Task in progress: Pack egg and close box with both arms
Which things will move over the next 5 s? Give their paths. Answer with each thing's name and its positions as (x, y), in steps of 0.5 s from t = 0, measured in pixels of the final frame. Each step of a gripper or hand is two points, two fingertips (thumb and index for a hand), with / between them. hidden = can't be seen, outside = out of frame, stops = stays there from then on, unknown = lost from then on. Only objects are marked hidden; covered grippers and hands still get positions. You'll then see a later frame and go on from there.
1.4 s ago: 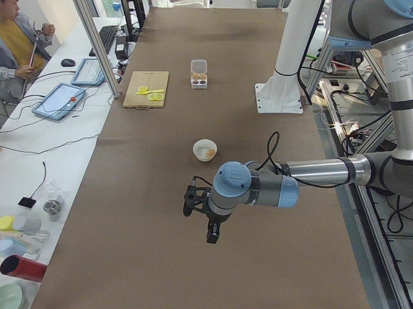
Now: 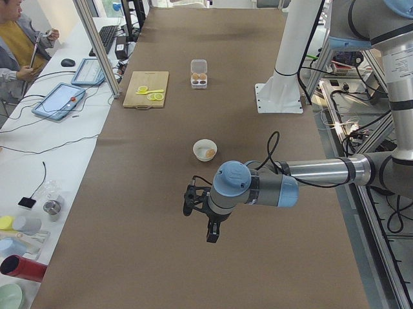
hand on the right: (49, 33)/(52, 30) (49, 33)/(51, 31) (50, 33)/(51, 31) (50, 33)/(50, 31) (49, 33)/(50, 31) (48, 34)/(50, 32) (45, 35)/(45, 33) (42, 37)/(40, 34) (40, 36)/(38, 34) (43, 35)/(43, 32) (49, 31)/(51, 29)
robot's left gripper: (209, 236)/(213, 211) (206, 224)/(208, 200) (200, 192)/(201, 173) (200, 160)/(195, 144) (206, 148)/(196, 137) (210, 149)/(200, 141) (210, 153)/(202, 146) (210, 153)/(203, 147) (212, 154)/(204, 148) stops

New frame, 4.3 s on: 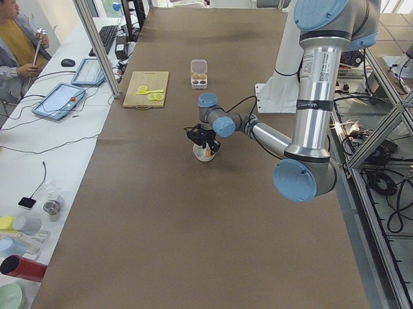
brown egg: (210, 153) (210, 153) (210, 153) (205, 138) (199, 119) (186, 86) (191, 78) (196, 75) (201, 73) stops
hand on the right: (39, 36)/(37, 34) (48, 33)/(50, 31) (48, 29)/(50, 26) (47, 28)/(49, 25) (47, 28)/(49, 25) (49, 29)/(50, 25) stops
robot's left gripper: (212, 154)/(205, 149) (213, 155)/(205, 149) (213, 155)/(207, 150) (213, 150)/(208, 146) (201, 120)/(198, 114) (185, 89)/(186, 82) (189, 82)/(192, 76) (198, 77)/(201, 72) stops

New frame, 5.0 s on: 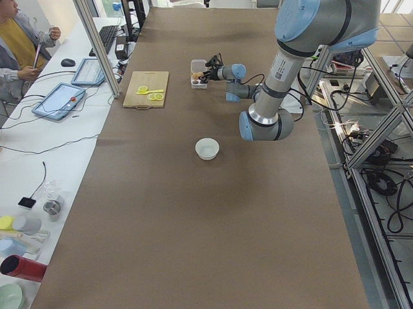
metal reacher stick: (35, 61) (35, 55) (34, 46) (37, 46) (36, 44) (41, 47) stops
hand on the left: (34, 67)/(37, 70) (34, 60)/(38, 62) (34, 53)/(37, 56) (31, 67)/(34, 70) (32, 67)/(36, 70) (35, 72)/(38, 75) (34, 76)/(37, 79) stops
hand on the right: (50, 31)/(52, 28) (42, 38)/(41, 38) (33, 42)/(28, 42) (37, 36)/(34, 38) (36, 24)/(34, 26) (41, 28)/(39, 30) (45, 30)/(43, 32) (45, 30)/(42, 32) (45, 30)/(42, 32) (45, 31)/(42, 33) (42, 28)/(40, 30)
robot's left gripper: (199, 78)/(203, 74) (201, 78)/(205, 73) (200, 78)/(207, 71) (198, 72)/(206, 63) (190, 80)/(191, 77) (183, 100)/(183, 100) (181, 120)/(181, 120) (185, 151)/(182, 137) (186, 177)/(183, 155) (186, 191)/(184, 168) (186, 195)/(184, 172)
robot's right gripper: (208, 9)/(206, 5) (208, 9)/(206, 5) (208, 8)/(206, 5) (207, 9)/(204, 6) (199, 16)/(198, 12) (194, 32)/(193, 27) (197, 50)/(197, 48) (200, 57)/(200, 57) (201, 60)/(201, 60) (200, 64)/(200, 64) (198, 70)/(198, 70)

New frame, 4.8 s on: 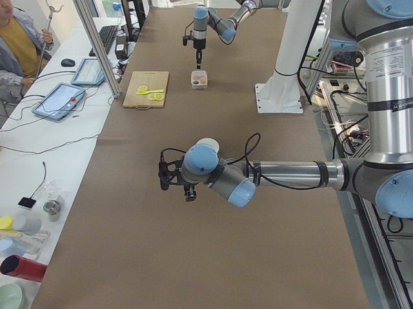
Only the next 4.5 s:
metal reacher stick: (43, 49) (39, 44) (36, 40) (34, 37) (35, 37) (36, 37) (38, 37) (40, 37) (43, 37) (44, 37)
hand on the left: (32, 78)/(35, 80) (33, 74)/(37, 77) (34, 71)/(39, 73) (35, 69)/(40, 71) outside outside outside outside outside (21, 23)/(15, 19)
hand on the right: (45, 31)/(42, 33) (39, 23)/(36, 23) (33, 15)/(29, 14) (30, 12)/(27, 12) (32, 17)/(29, 17) (34, 21)/(30, 23) (36, 25)/(32, 27) (38, 25)/(35, 28) (40, 26)/(37, 29) (41, 26)/(38, 29)
robot's left gripper: (187, 193)/(184, 171) (185, 199)/(183, 176) (181, 221)/(184, 197) (189, 240)/(194, 216) (200, 246)/(202, 222) (203, 243)/(204, 218) (203, 239)/(204, 215) (201, 233)/(202, 209) stops
robot's right gripper: (199, 69)/(199, 69) (195, 63)/(195, 63) (190, 38)/(190, 38) (196, 16)/(196, 16) (205, 7)/(205, 5) (209, 8)/(208, 2) stops

